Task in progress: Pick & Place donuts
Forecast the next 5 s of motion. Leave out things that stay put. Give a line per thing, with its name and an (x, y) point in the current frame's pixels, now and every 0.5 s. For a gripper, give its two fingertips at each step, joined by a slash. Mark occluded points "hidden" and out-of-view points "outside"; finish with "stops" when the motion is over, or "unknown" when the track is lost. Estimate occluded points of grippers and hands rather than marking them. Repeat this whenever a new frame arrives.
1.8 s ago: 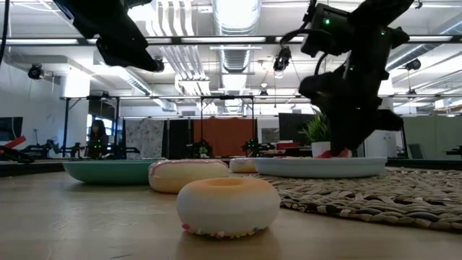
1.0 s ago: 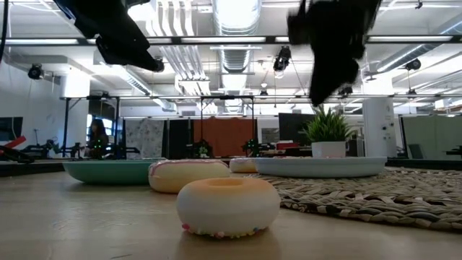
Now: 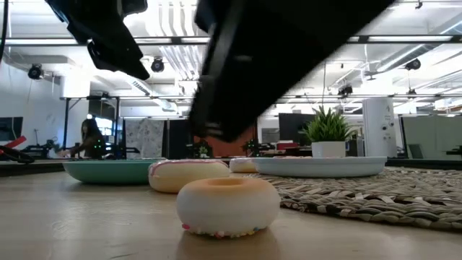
small white donut with sprinkles: (228, 207) (226, 182) (224, 157) (222, 132) (216, 81) (209, 40) (207, 36) (204, 32) (206, 47) (213, 67) (269, 103)
robot's left gripper: (148, 74)/(144, 58) (140, 88)/(135, 75) (133, 87)/(125, 73) (119, 67)/(108, 48) (140, 16)/outside (174, 19)/(173, 12) (183, 22)/(188, 18) (197, 31)/(205, 31) (205, 36)/(206, 36) (211, 48)/(211, 48) (276, 92)/(276, 92)
robot's right gripper: (217, 133)/(198, 131) (250, 216)/(231, 191) (233, 226)/(231, 214) (215, 119)/(216, 119) (221, 46)/(221, 47) (210, 26)/(210, 26) (211, 25)/(211, 26) (211, 27)/(211, 27) (213, 35)/(214, 40) outside/(254, 15) outside

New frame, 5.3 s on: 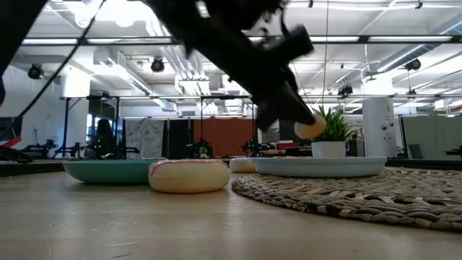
small white donut with sprinkles: (310, 126) (307, 141) (304, 156) (302, 162) stops
large donut with pink icing: (189, 176) (189, 176) (189, 176) (189, 176) (189, 176) (189, 176) (189, 176) (189, 177) (187, 166) (178, 152) (166, 158)
robot's left gripper: (310, 117)/(310, 117) (307, 154)/(307, 154) (293, 143)/(297, 148) (243, 92)/(235, 84) (121, 116)/(96, 111) (77, 99)/(54, 88) (65, 67)/(44, 51) (53, 45)/(34, 27) (75, 37)/(63, 21) (89, 41)/(83, 27) (92, 42)/(90, 27)
robot's right gripper: outside outside outside outside (283, 11)/(291, 29) (212, 52)/(214, 66) (174, 131)/(182, 130) (175, 166)/(188, 158) (188, 190)/(198, 185) (178, 93)/(178, 93) (153, 128)/(155, 129)

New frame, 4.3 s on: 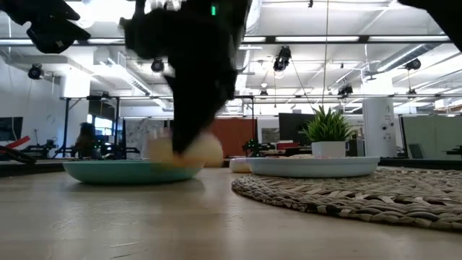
large donut with pink icing: (183, 150) (171, 156) (158, 161) (146, 166) stops
large donut with pale icing: (248, 165) (248, 165) (248, 165) (248, 165) (248, 165) (248, 165) (248, 165) (248, 165) (240, 160) (231, 153) (222, 147)
robot's left gripper: (89, 40)/(82, 27) (92, 42)/(89, 28) (92, 42)/(90, 27) (84, 65)/(83, 53) (83, 67)/(84, 55) (90, 69)/(91, 59) (94, 69)/(97, 59) stops
robot's right gripper: (181, 151)/(182, 151) (153, 107)/(154, 107) (149, 130)/(155, 134) (165, 116)/(171, 116) (224, 133)/(223, 132) (227, 118)/(231, 118) (241, 150)/(245, 148) (241, 153)/(244, 151) (247, 167)/(250, 164) (246, 165)/(250, 163) (219, 145)/(219, 145)

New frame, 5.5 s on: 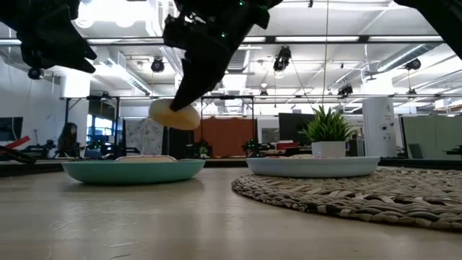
large donut with pale icing: (175, 114) (162, 144) (160, 157) stops
large donut with dark icing: hidden hidden hidden hidden hidden hidden hidden hidden hidden (142, 129) (116, 110)
robot's left gripper: (93, 66)/(95, 56) (93, 63)/(95, 53) (88, 66)/(89, 55) (84, 71)/(85, 62) (106, 96)/(106, 93) (132, 117)/(134, 113) (146, 137)/(143, 139) (148, 153)/(142, 156) (150, 163)/(147, 165) (140, 129)/(140, 129) (116, 106)/(116, 106)
robot's right gripper: (175, 110)/(175, 111) (159, 138)/(159, 138) (150, 148)/(155, 148) (157, 119)/(162, 119) (184, 79)/(190, 81) (200, 59)/(208, 61) (230, 61)/(236, 60) (251, 72)/(255, 68) (276, 65)/(283, 64) (285, 67)/(291, 66) (267, 60)/(273, 60)

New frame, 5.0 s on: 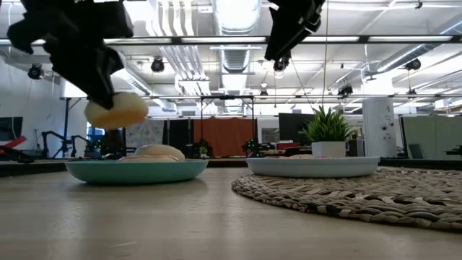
large donut with dark icing: (116, 110) (116, 125) (116, 139) (115, 151) stops
robot's left gripper: (116, 106)/(116, 106) (118, 127)/(114, 127) (115, 102)/(110, 99) (144, 51)/(142, 37) (125, 33)/(121, 19) (108, 40)/(100, 23) (90, 46)/(82, 30) (110, 83)/(106, 71) (114, 87)/(112, 76) (116, 82)/(115, 71) (113, 67)/(102, 59)
robot's right gripper: (267, 60)/(273, 60) (266, 56)/(272, 58) (266, 56)/(272, 57) (299, 67)/(304, 72) (327, 34)/(335, 48) (339, 13)/(337, 36) (354, 23)/(350, 45) (352, 56)/(350, 75) (359, 94)/(358, 110) stops

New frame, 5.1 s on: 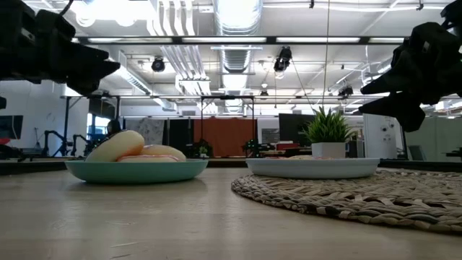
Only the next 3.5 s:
robot's right gripper: (360, 94)/(358, 110) (359, 94)/(358, 110) (359, 94)/(358, 110) (362, 71)/(354, 84) (388, 57)/(368, 70) (386, 52)/(367, 65) stops

